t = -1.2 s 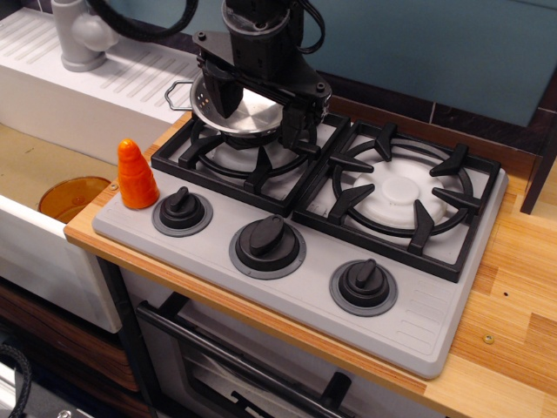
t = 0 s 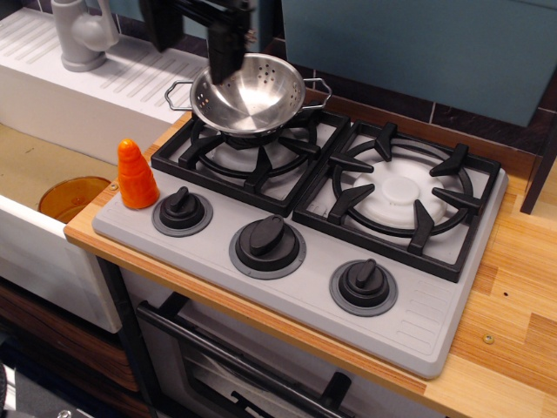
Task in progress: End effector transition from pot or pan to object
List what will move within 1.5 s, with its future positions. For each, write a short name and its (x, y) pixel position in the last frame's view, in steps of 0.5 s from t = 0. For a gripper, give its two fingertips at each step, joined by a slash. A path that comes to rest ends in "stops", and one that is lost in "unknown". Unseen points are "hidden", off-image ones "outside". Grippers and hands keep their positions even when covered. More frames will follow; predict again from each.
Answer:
black robot gripper: (164, 50)/(220, 83) (121, 58)/(171, 91) (110, 97)/(163, 128) (99, 136)/(154, 166)

